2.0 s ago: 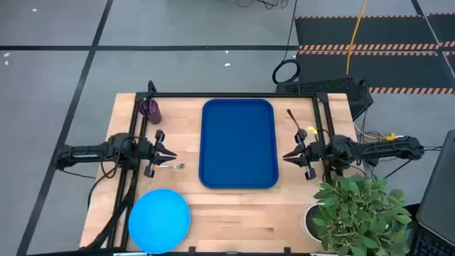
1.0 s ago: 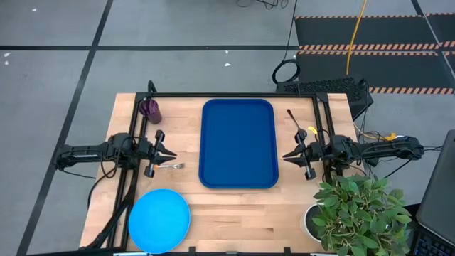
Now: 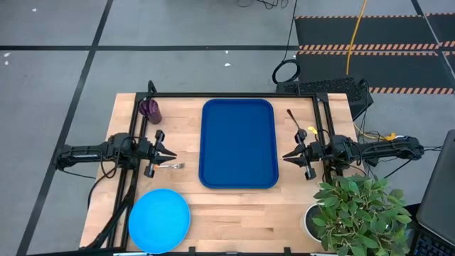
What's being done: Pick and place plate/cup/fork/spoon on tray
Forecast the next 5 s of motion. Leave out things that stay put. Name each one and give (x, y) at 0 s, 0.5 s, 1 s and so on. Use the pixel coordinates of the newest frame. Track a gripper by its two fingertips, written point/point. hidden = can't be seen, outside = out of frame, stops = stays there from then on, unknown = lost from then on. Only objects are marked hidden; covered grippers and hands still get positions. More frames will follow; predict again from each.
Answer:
robot's left gripper: (177, 156)/(176, 158) (173, 152)/(172, 154) (166, 148)/(165, 150) (159, 132)/(159, 135) (182, 111)/(183, 113) (199, 109)/(200, 111) (195, 104)/(196, 107) (203, 130)/(202, 132) (207, 136)/(201, 140) (206, 136)/(196, 140) (205, 134)/(198, 137)
robot's right gripper: (282, 161)/(282, 159) (282, 160)/(282, 159) (284, 152)/(284, 151) (287, 146)/(287, 145) (285, 139)/(285, 137) (264, 130)/(265, 128) (260, 129)/(263, 122) (263, 131)/(266, 122) stops

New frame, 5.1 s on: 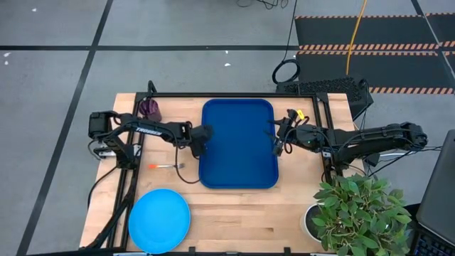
dark blue tray: (238, 143) (239, 142) (241, 140) (242, 144) (245, 143) (241, 141) (230, 136) (227, 134) (229, 136) (229, 138) (232, 146)
robot's left gripper: (206, 133)/(198, 136) (204, 135)/(201, 136) (204, 136)/(203, 136) (207, 142)/(206, 143) (209, 147)/(208, 148) (212, 153)/(211, 155) (212, 156)/(211, 157) (216, 159)/(216, 160) (224, 163)/(224, 165) (227, 168)/(227, 169) (228, 176)/(229, 178)

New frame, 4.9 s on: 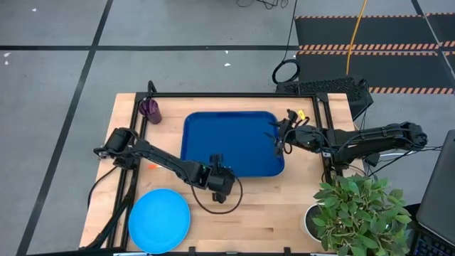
dark blue tray: (232, 144) (232, 151) (233, 155) stops
robot's left gripper: (228, 175)/(229, 177) (230, 184)/(230, 186) (231, 187)/(231, 189) (234, 189)/(234, 194) (219, 159)/(220, 164) (178, 124)/(180, 128) (170, 106)/(173, 110) (155, 104)/(158, 108) (152, 113)/(155, 117) (152, 114)/(154, 117) (153, 106)/(156, 110)
robot's right gripper: (264, 132)/(268, 123) (263, 137)/(267, 128) (264, 137)/(268, 128) (264, 137)/(268, 128) (264, 137)/(268, 128) (264, 137)/(268, 128) stops

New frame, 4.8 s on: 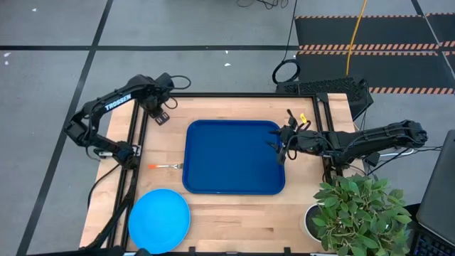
purple cup: (151, 111) (151, 111) (151, 111) (151, 111) (174, 109) (209, 133) (223, 144) (226, 147) stops
robot's left gripper: (152, 110)/(155, 114) (151, 105)/(154, 108) (154, 112)/(156, 115) (155, 116)/(155, 116) (173, 112)/(174, 112) (209, 137)/(209, 137) (225, 151)/(225, 151) (223, 157)/(223, 158) (223, 153)/(222, 157) (221, 146)/(218, 153) (212, 136)/(211, 144)
robot's right gripper: (264, 140)/(268, 132) (265, 140)/(268, 132) (264, 140)/(268, 132) (264, 140)/(268, 132) (264, 139)/(267, 131) (264, 139)/(267, 130) (265, 140)/(268, 131) (265, 141)/(268, 132) (265, 141)/(269, 132) (265, 147)/(267, 138) (261, 156)/(262, 146)

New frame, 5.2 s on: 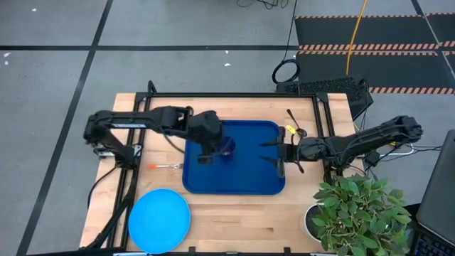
purple cup: (226, 147) (226, 147) (226, 147) (226, 147) (226, 147) (240, 139) (260, 128) (266, 128) stops
robot's left gripper: (222, 137)/(221, 145) (211, 129)/(212, 136) (203, 138)/(203, 146) (204, 138)/(204, 146) (204, 138)/(204, 146) (203, 139)/(204, 147) stops
robot's right gripper: (257, 156)/(258, 146) (242, 150)/(241, 140) (231, 156)/(229, 147) (232, 158)/(230, 149) (231, 153)/(230, 147) (243, 143)/(243, 143) (259, 133)/(259, 133) (265, 134)/(265, 134) (264, 134)/(264, 134) (264, 136)/(264, 132) (268, 130)/(268, 126)

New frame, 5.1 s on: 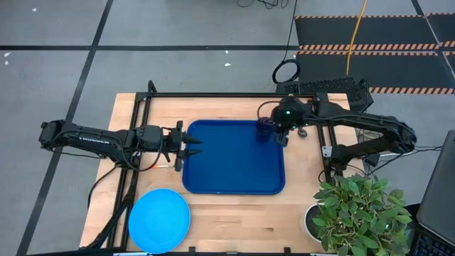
dark-handled spoon: (297, 124) (297, 124) (297, 124) (297, 124) (297, 124) (297, 124) (297, 124) (297, 120) (292, 114) (277, 125) (257, 157)
robot's left gripper: (203, 143)/(203, 150) (203, 142)/(203, 150) (203, 143)/(203, 151) (203, 147)/(202, 154) (203, 146)/(202, 154) (203, 146)/(202, 154) (203, 145)/(203, 153) (203, 143)/(203, 150) (203, 143)/(203, 150) (206, 144)/(207, 152) (212, 154)/(211, 161)
robot's right gripper: (272, 126)/(273, 122) (285, 119)/(288, 116) (290, 119)/(293, 117) (294, 127)/(297, 124) (297, 125)/(300, 122) (294, 125)/(297, 122) (295, 127)/(298, 125) (299, 125)/(299, 124) (299, 112)/(299, 112) (271, 128)/(271, 128) (251, 161)/(251, 161)

